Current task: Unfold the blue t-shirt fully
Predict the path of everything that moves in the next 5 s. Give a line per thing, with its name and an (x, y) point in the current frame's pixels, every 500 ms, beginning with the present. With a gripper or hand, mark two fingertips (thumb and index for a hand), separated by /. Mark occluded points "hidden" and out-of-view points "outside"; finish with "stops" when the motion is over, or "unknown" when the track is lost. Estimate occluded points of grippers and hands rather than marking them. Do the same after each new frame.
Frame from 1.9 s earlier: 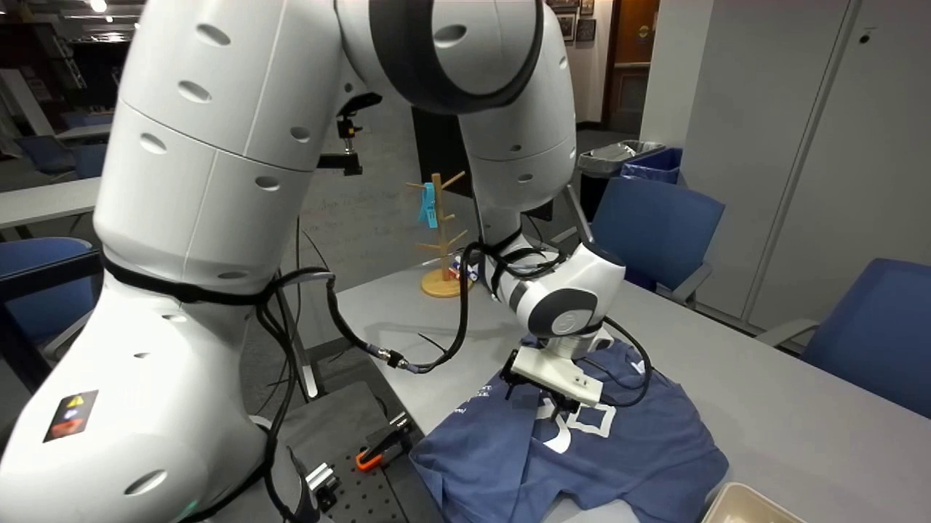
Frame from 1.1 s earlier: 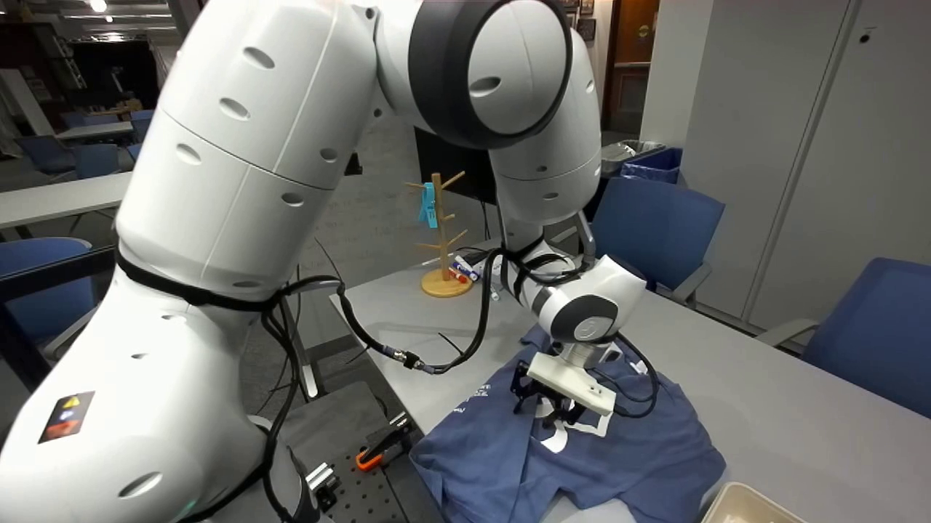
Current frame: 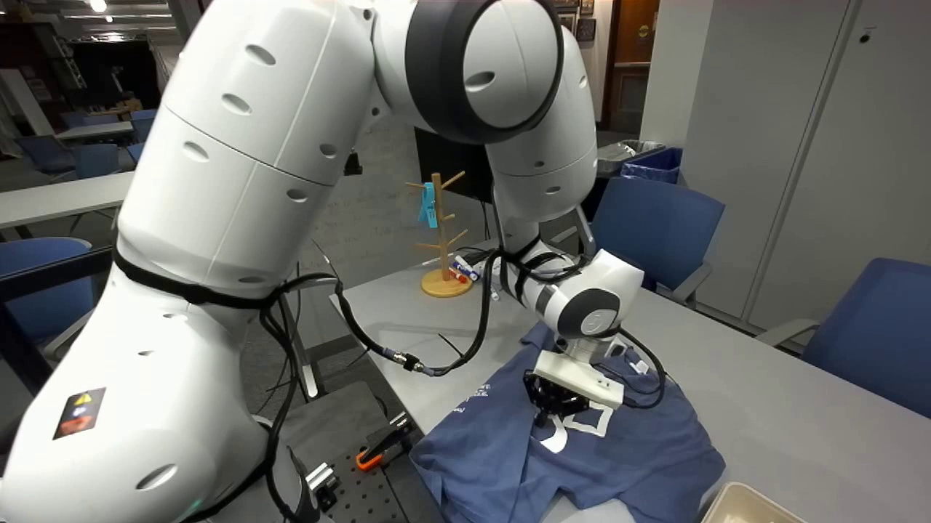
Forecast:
gripper: (540, 424)/(540, 424) (547, 425)/(528, 417) (553, 427)/(512, 408) (524, 418)/(484, 397) (490, 386)/(453, 366) (493, 377)/(456, 359) (507, 390)/(469, 372) (498, 405)/(474, 393) (511, 423)/(482, 409) (512, 446)/(482, 430) (510, 444)/(500, 439)

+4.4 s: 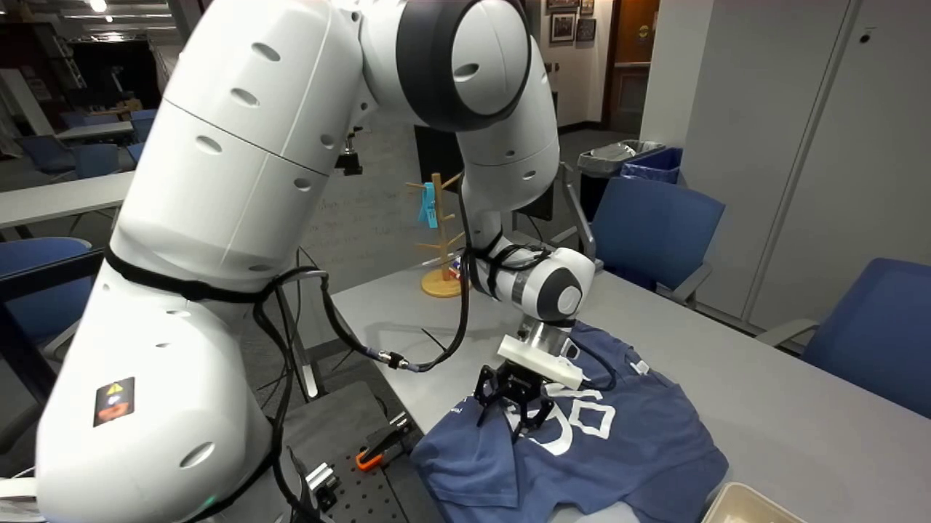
gripper: (513, 442)/(482, 426) (510, 449)/(495, 441) (517, 416)/(516, 416) (526, 411)/(506, 404) (540, 414)/(496, 400) (532, 416)/(489, 402) (514, 423)/(495, 416) (503, 410)/(502, 409) (478, 360)/(477, 360) (443, 334)/(441, 334) (445, 334)/(425, 331)

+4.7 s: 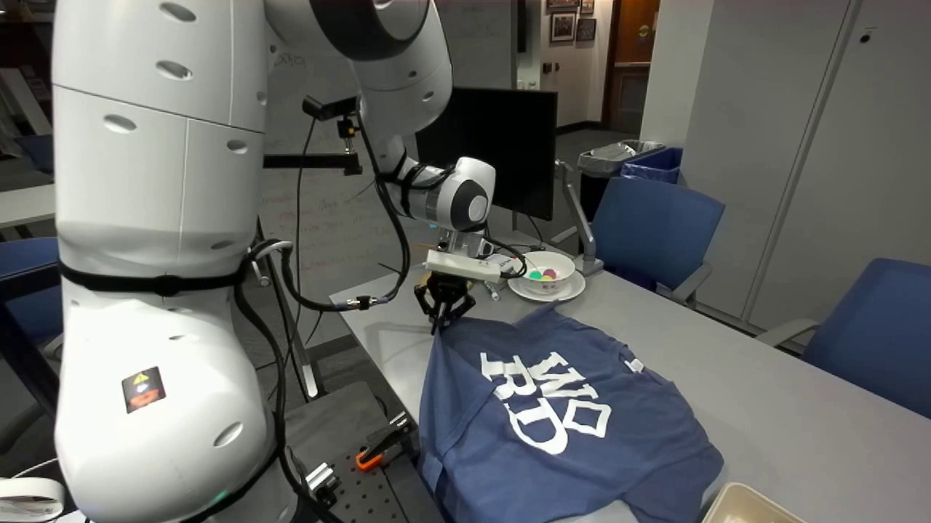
blue t-shirt: (561, 423) (561, 423) (560, 424) (560, 424) (561, 424) (564, 424) (573, 423) (586, 420) (599, 419) stops
human hand: outside outside outside outside outside (25, 319)/(46, 339) (50, 342)/(64, 365) (52, 335)/(65, 350) (32, 296)/(53, 300) outside outside
gripper: (439, 334)/(435, 333) (451, 333)/(424, 328) (505, 333)/(466, 324) (557, 365)/(522, 348) (595, 393)/(567, 370) (603, 413)/(586, 387) (617, 410)/(601, 385) (645, 399)/(621, 375) (665, 394)/(635, 373) (664, 403)/(633, 380) (660, 399)/(628, 373)

